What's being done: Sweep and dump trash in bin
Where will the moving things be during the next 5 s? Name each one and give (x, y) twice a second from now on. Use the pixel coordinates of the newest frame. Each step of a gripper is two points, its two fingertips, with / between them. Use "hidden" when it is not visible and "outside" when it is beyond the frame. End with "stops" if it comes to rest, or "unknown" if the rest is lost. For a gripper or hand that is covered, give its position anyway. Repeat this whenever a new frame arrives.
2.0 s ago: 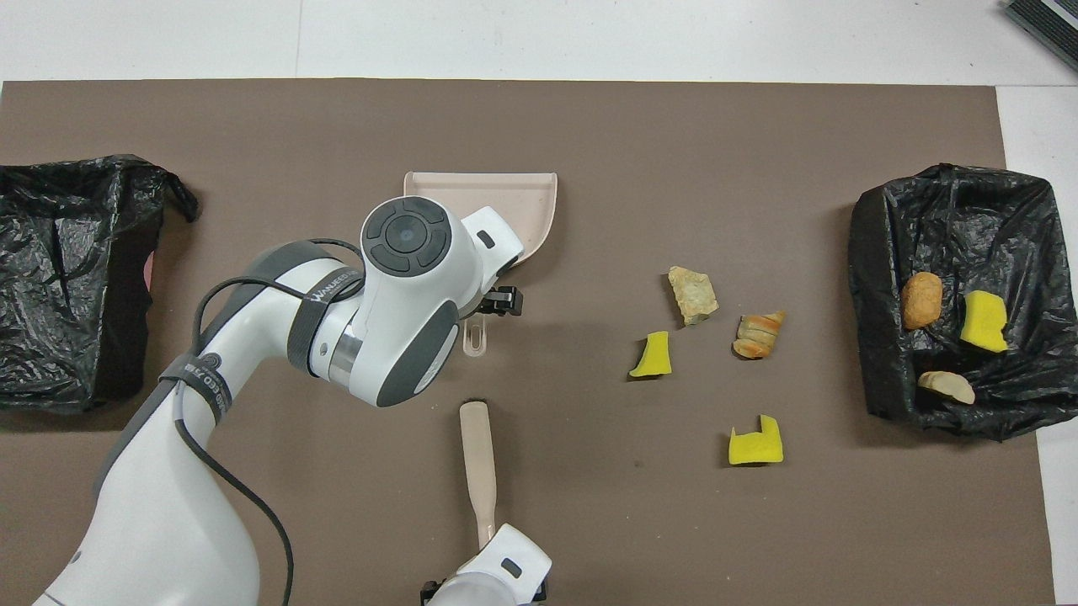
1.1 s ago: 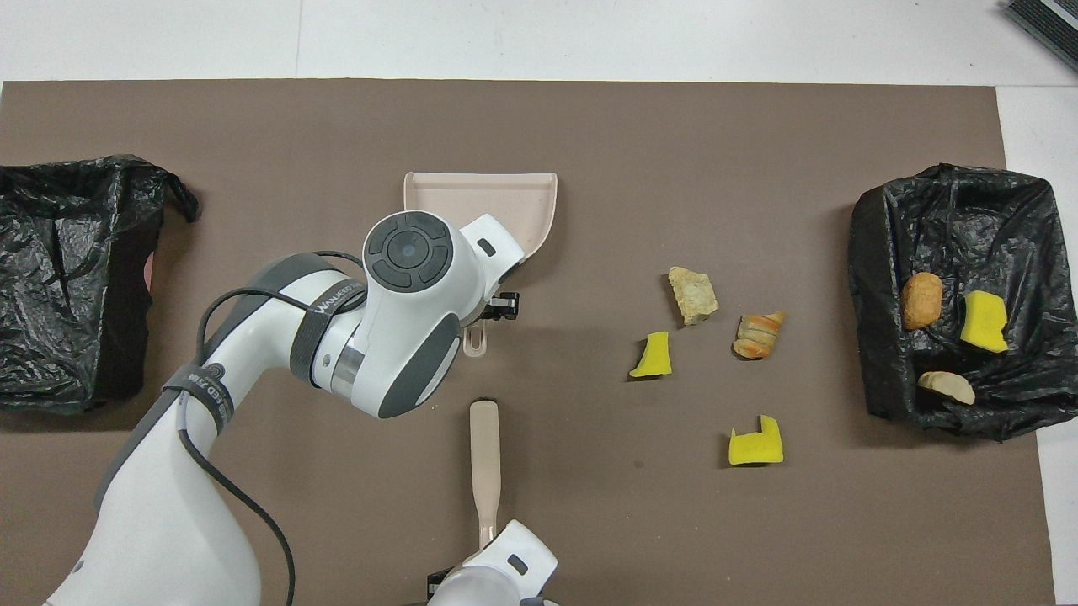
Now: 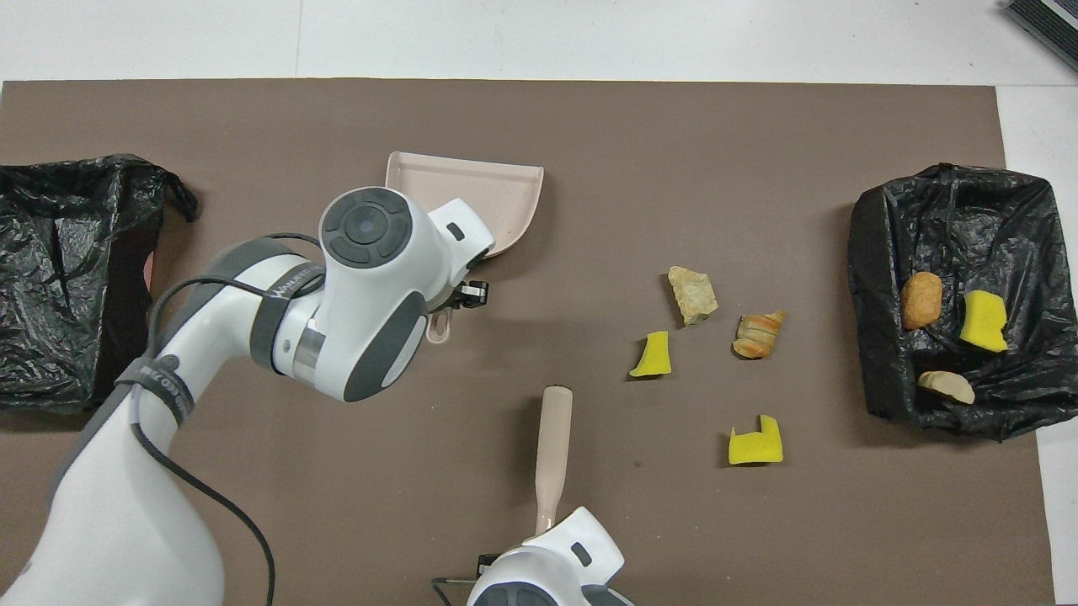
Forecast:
beige dustpan: (460, 227) (367, 219) (363, 254) (396, 327) (430, 371) (441, 386) (462, 385) (474, 388) (475, 379) stops
beige hand brush: (547, 485) (666, 478) (716, 489) (743, 497) (745, 501) (733, 472) (654, 411) (635, 378) (658, 336) (712, 307) (767, 319)
small yellow sponge piece: (652, 355) (652, 355) (652, 355) (652, 355) (652, 355) (652, 355) (594, 343) (568, 338) stops
notched yellow sponge piece: (756, 443) (756, 443) (756, 443) (756, 442) (755, 441) (742, 415) (646, 348) (605, 320) (605, 310) stops
pale bread chunk: (692, 295) (692, 295) (692, 295) (692, 295) (692, 295) (692, 295) (683, 283) stops
robot's left gripper: (356, 282)/(334, 275) (280, 306)/(260, 292) (292, 366)/(279, 347) (341, 415)/(333, 393) (348, 429)/(341, 407) (350, 425)/(343, 404) (373, 426)/(366, 404) (383, 433)/(375, 412) (389, 425)/(381, 405) stops
robot's right gripper: (626, 556)/(607, 550) (703, 567)/(684, 560) (725, 573)/(706, 564) (753, 592)/(734, 581) (722, 553)/(705, 542) (690, 471)/(674, 461) (620, 450)/(603, 442) (645, 436)/(626, 434) (702, 381)/(683, 387) (801, 337)/(784, 347) (875, 353)/(855, 360)

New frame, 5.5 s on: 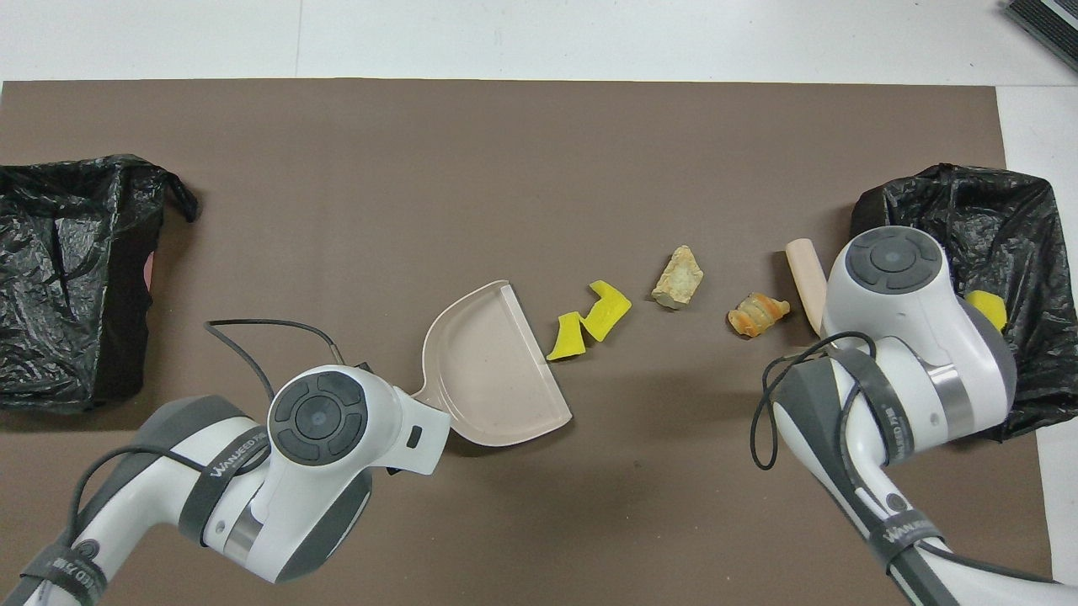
beige dustpan: (475, 374) (475, 374) (475, 374) (475, 374) (475, 374) (474, 372) (463, 343) (410, 334) (341, 379) (317, 414) (316, 429)
beige hand brush: (827, 333) (734, 349) (617, 391) (595, 439) (571, 484) (592, 495) (615, 502) (595, 506) (544, 546) (512, 567) (499, 572)
small yellow sponge piece: (568, 338) (562, 340) (505, 360) (467, 385) (465, 387) (464, 386) (453, 357) (400, 347) (330, 393) (303, 427) (301, 441)
notched yellow sponge piece: (606, 310) (598, 312) (520, 340) (477, 365) (472, 367) (471, 366) (460, 338) (407, 327) (334, 371) (310, 405) (310, 419)
pale bread chunk: (679, 278) (668, 282) (561, 320) (527, 355) (526, 364) (525, 362) (512, 330) (462, 320) (395, 368) (371, 407) (370, 424)
golden croissant piece: (758, 315) (687, 339) (593, 394) hidden hidden (482, 505) stops
robot's left gripper: (391, 424)/(381, 405) (391, 424)/(381, 405) (391, 424)/(381, 405) (391, 424)/(381, 405) (391, 424)/(381, 405) (391, 424)/(381, 404) (381, 403)/(369, 384) (273, 401)/(263, 380) (215, 427)/(208, 404) (191, 452)/(189, 428) (215, 462)/(214, 438)
robot's right gripper: (829, 385)/(811, 389) (710, 403)/(693, 408) (653, 448)/(636, 454) (630, 507)/(613, 516) (607, 551)/(590, 560) (634, 577)/(615, 583) (628, 590)/(607, 590) outside/(562, 604) outside outside outside

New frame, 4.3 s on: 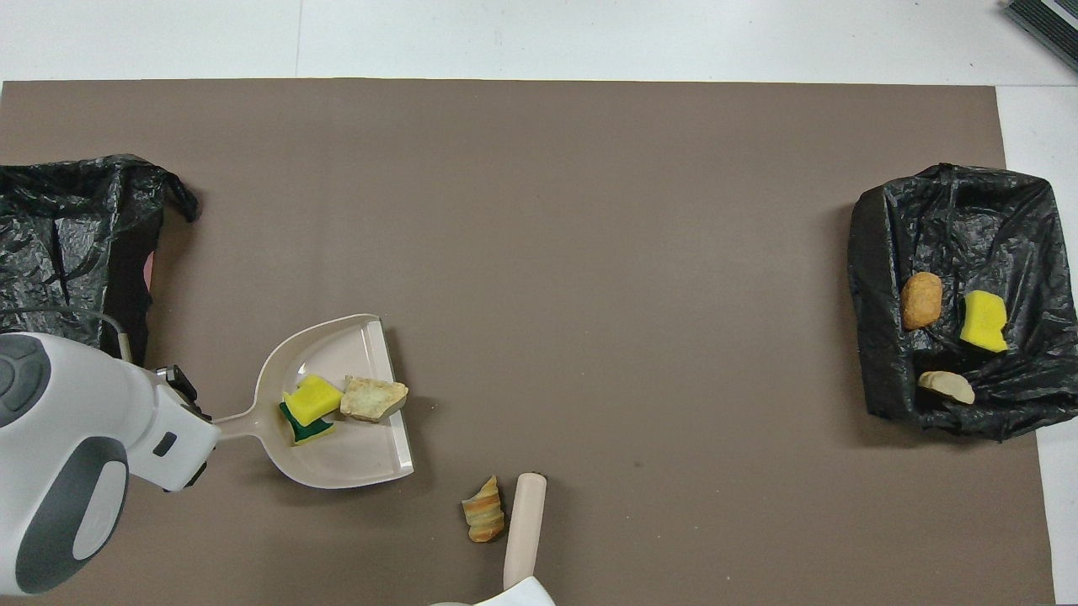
beige dustpan: (318, 407) (315, 422) (328, 437) (338, 441) (355, 428) (376, 410) (387, 388) (376, 359) (330, 310) (225, 281) (103, 255)
beige hand brush: (517, 564) (505, 571) (491, 558) (477, 516) (448, 505) (412, 510) (396, 505) (436, 493) (490, 518) (503, 565) (504, 575)
small yellow sponge piece: (305, 421) (300, 435) (316, 448) (328, 451) (344, 436) (365, 415) (377, 393) (368, 367) (327, 323) (227, 297) (100, 273)
notched yellow sponge piece: (312, 399) (308, 413) (326, 427) (338, 433) (350, 418) (363, 395) (368, 371) (353, 347) (304, 305) (198, 277) (61, 252)
pale bread chunk: (372, 399) (368, 416) (383, 431) (393, 437) (402, 417) (414, 388) (419, 357) (405, 327) (350, 274) (243, 237) (110, 205)
golden croissant piece: (483, 508) (483, 508) (479, 502) (456, 478) (441, 458) (431, 442) (423, 420) (418, 385) (377, 328) (280, 283) (152, 247)
robot's left gripper: (200, 444)/(197, 421) (200, 459)/(199, 435) (223, 467)/(222, 444) (232, 473)/(231, 450) (251, 479)/(248, 456) (293, 453)/(285, 432) (292, 435)/(282, 415) (290, 430)/(277, 412) (250, 387)/(231, 373) (138, 377)/(116, 367) outside
robot's right gripper: outside outside outside (441, 558)/(426, 548) (406, 572)/(389, 563) (374, 598)/(354, 594) (381, 598)/(360, 597) (454, 569)/(432, 570) outside outside outside

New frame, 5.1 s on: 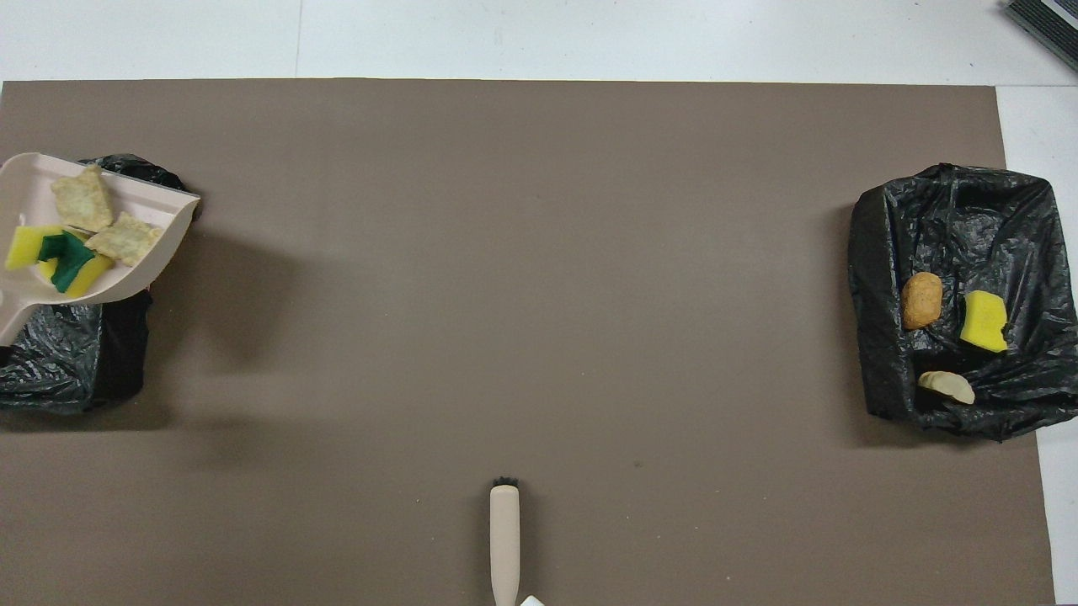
beige dustpan: (78, 249) (12, 281) (5, 295) (2, 302) hidden hidden hidden (2, 293) (10, 258) (51, 191) (220, 181)
beige hand brush: (504, 576) (516, 540) (514, 535) (509, 528) (508, 521) stops
small yellow sponge piece: (74, 268) hidden hidden hidden hidden (2, 264) (4, 267) (3, 265) hidden (2, 264) hidden
pale bread chunk: (83, 199) hidden hidden (39, 217) (60, 208) (71, 204) (71, 204) (71, 204) (71, 204) hidden hidden
golden croissant piece: (125, 239) (11, 290) hidden hidden (30, 290) (30, 290) (30, 290) (30, 290) hidden (30, 290) hidden
robot's left gripper: outside outside outside outside outside outside outside outside outside outside (162, 281)/(131, 269)
robot's right gripper: outside outside (521, 604)/(503, 604) (517, 593)/(499, 593) (529, 576)/(494, 575) (557, 515)/(505, 505) (703, 390)/(632, 362) (907, 319)/(818, 303) (1003, 302)/(900, 283) (1051, 303)/(946, 282) (1053, 306)/(947, 288)

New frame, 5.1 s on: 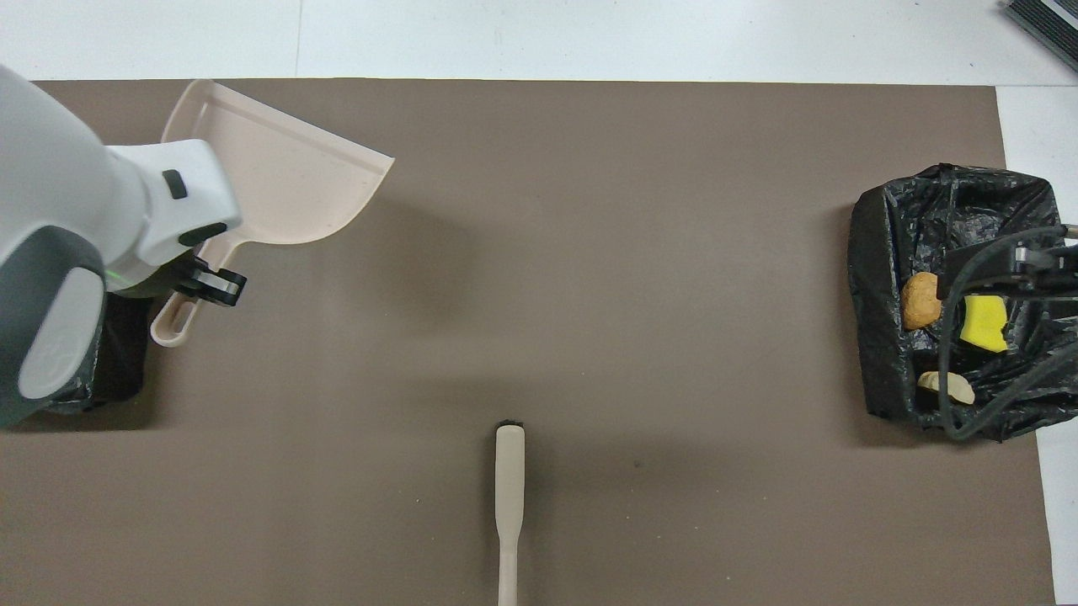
beige dustpan: (261, 185) (429, 201) (525, 231) (539, 251) (549, 275) (552, 283) stops
robot's left gripper: (204, 289)/(174, 278) (407, 301)/(382, 294) (522, 326)/(500, 322) (548, 361)/(527, 357) (560, 353)/(514, 352) (520, 309)/(452, 315) (393, 267)/(316, 274) (227, 267)/(147, 263) (154, 274)/(66, 268) (93, 292)/outside (80, 295)/outside
robot's right gripper: (1054, 306)/(948, 288) (1070, 299)/(961, 294) (1060, 264)/(953, 261) (1056, 260)/(949, 249) (1060, 264)/(952, 251) (1061, 263)/(953, 250) (1068, 263)/(960, 249) outside/(981, 249) outside/(984, 263) outside/(982, 279) outside/(986, 301)

